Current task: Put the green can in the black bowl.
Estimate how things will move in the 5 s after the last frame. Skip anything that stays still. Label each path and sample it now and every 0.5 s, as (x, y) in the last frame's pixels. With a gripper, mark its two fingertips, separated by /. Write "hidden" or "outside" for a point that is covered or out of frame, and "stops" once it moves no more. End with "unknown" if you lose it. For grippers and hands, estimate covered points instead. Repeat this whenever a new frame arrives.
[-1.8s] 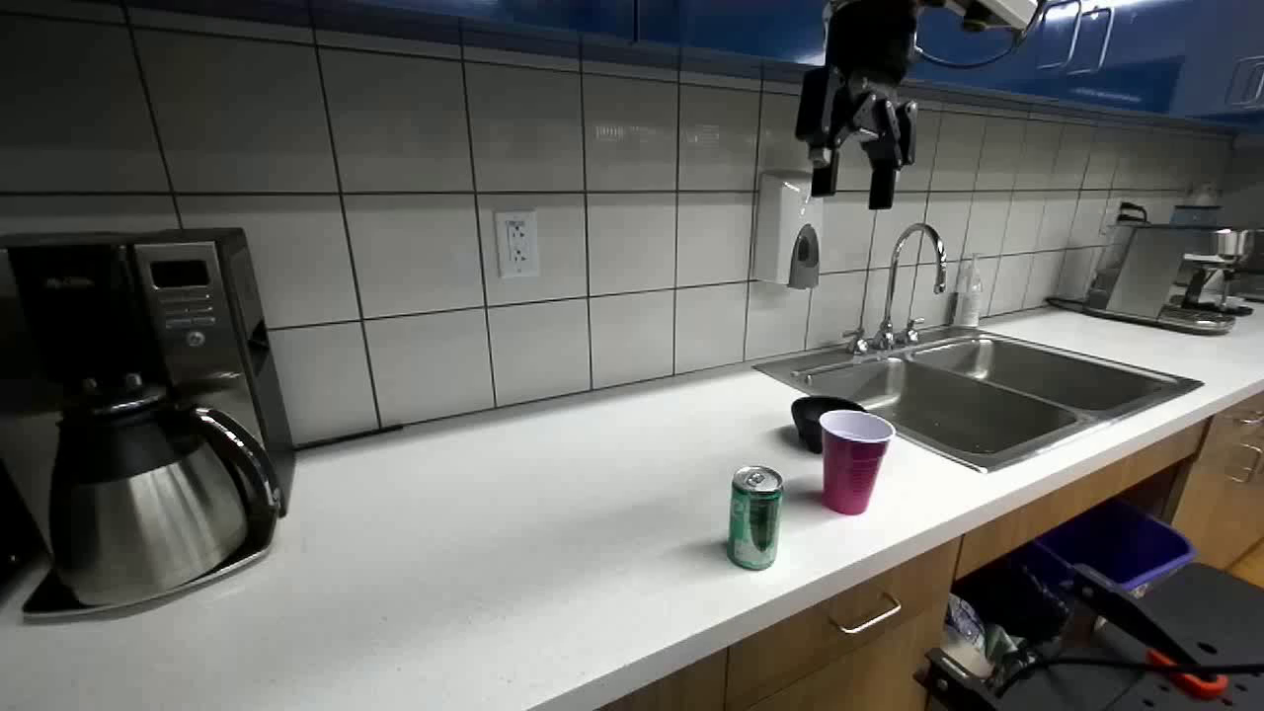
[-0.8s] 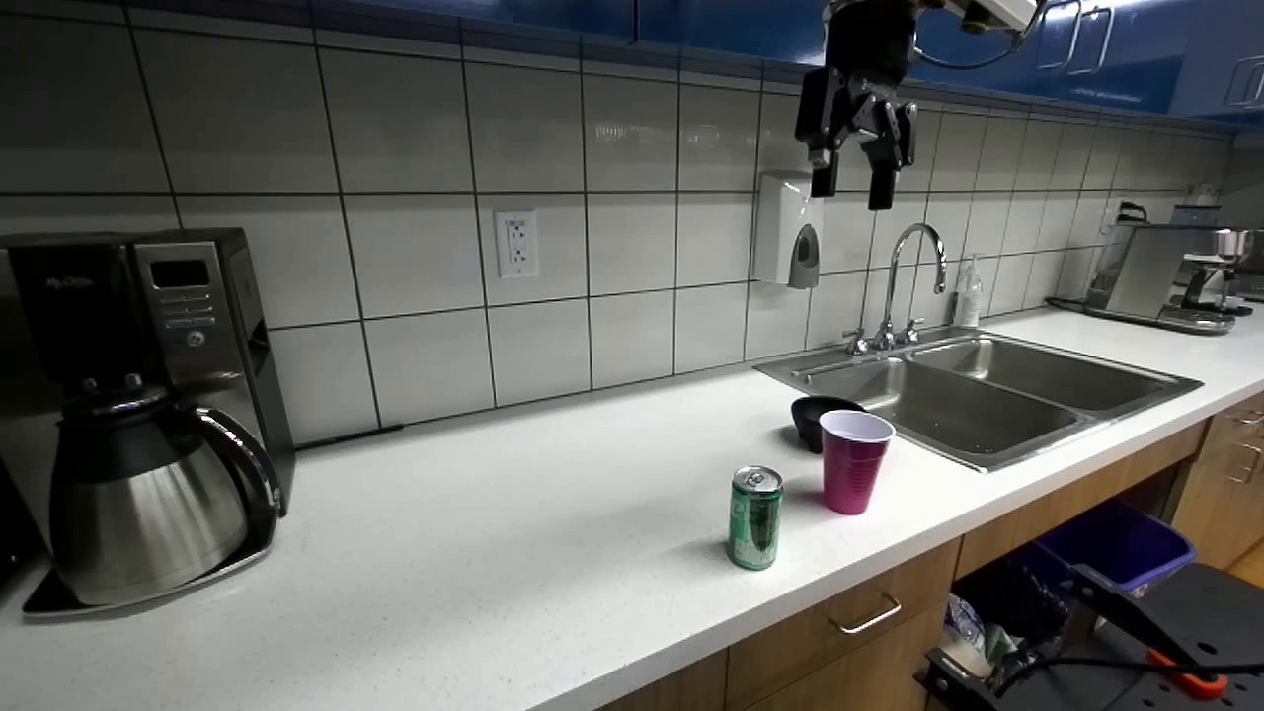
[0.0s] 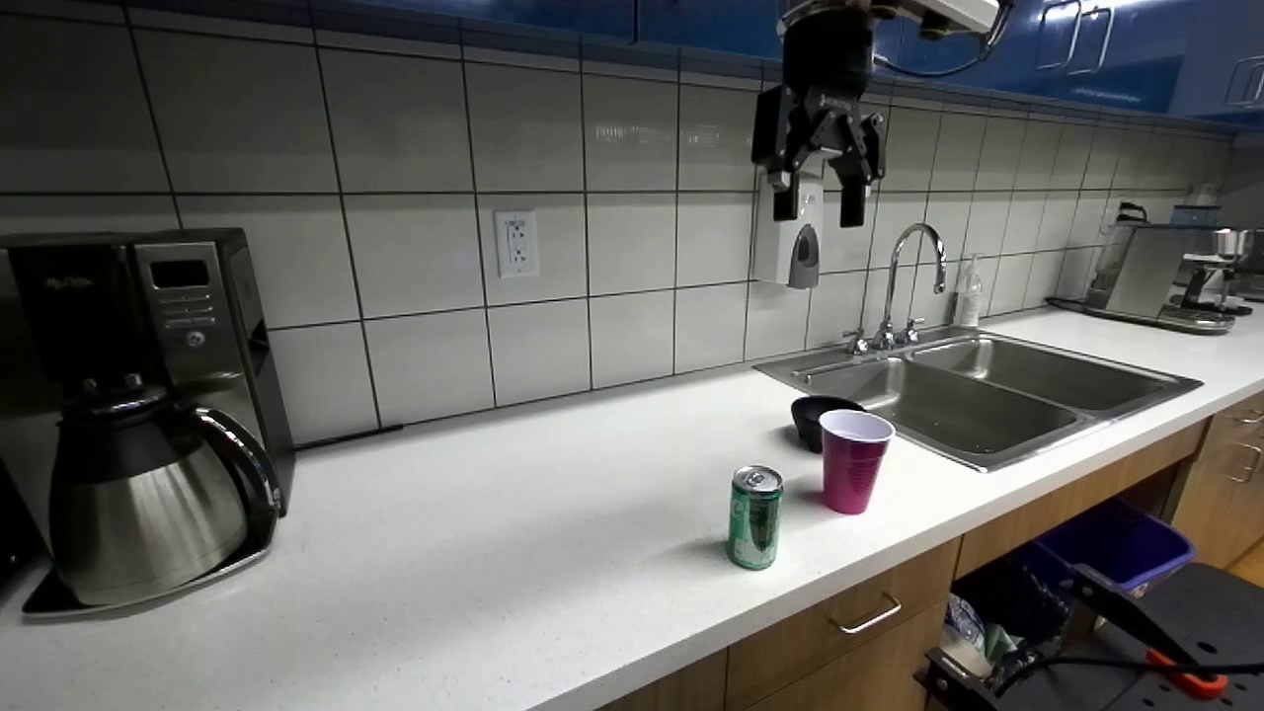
gripper: (847, 227)/(790, 221) (841, 256)/(777, 256) (835, 292)/(769, 298) (834, 318)/(766, 327) (837, 343)/(766, 354) (835, 360)/(763, 374) (829, 396)/(759, 411) (827, 431)/(758, 448) (822, 452)/(754, 472) (806, 458)/(740, 476) (793, 471)/(729, 490)

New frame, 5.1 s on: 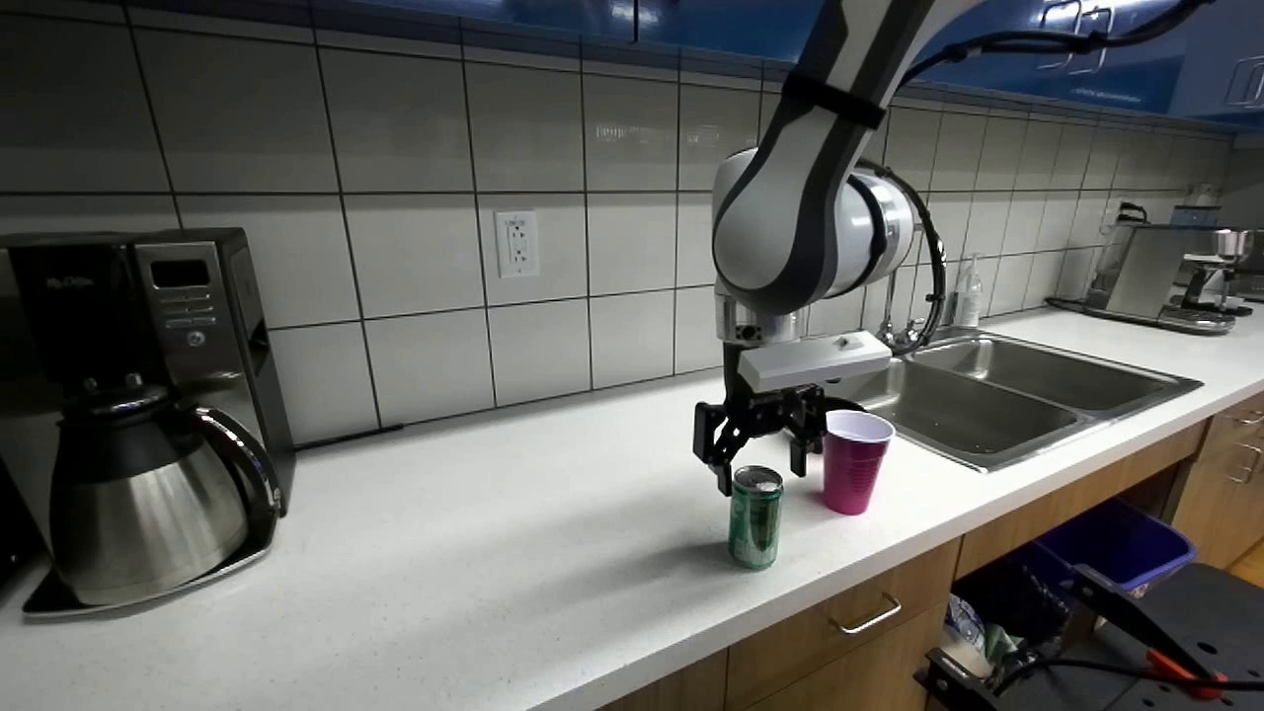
green can: (754, 517) (754, 517) (754, 517) (754, 517) (754, 515) (748, 494) (745, 449) (750, 413) (763, 390) (784, 380) (793, 373)
gripper: (792, 473)/(728, 492) (790, 486)/(726, 506) (789, 496)/(726, 516) (779, 507)/(733, 522) (776, 508)/(733, 522) (768, 491)/(726, 504) (760, 445)/(719, 457) (768, 401)/(727, 414) (780, 386)/(740, 397) (806, 378)/(765, 386) (810, 372)/(770, 377)

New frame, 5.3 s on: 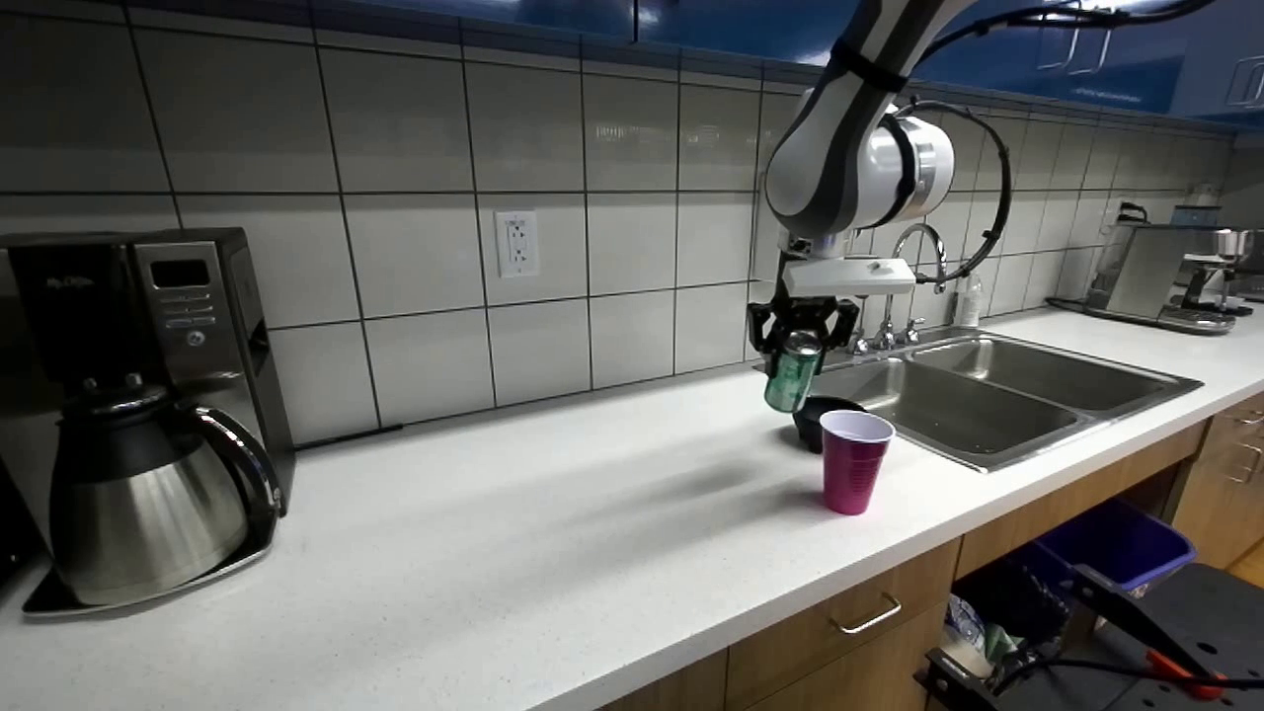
green can: (794, 371) (813, 379) (829, 385) (837, 389) (838, 400) (839, 411) stops
gripper: (812, 372)/(772, 376) (831, 378)/(793, 380) (850, 385)/(812, 387) (860, 386)/(823, 388) (857, 404)/(820, 405) (858, 413)/(821, 415) (863, 409)/(815, 411) (864, 400)/(810, 402) (859, 376)/(805, 379) (861, 364)/(805, 371) (871, 356)/(814, 367)

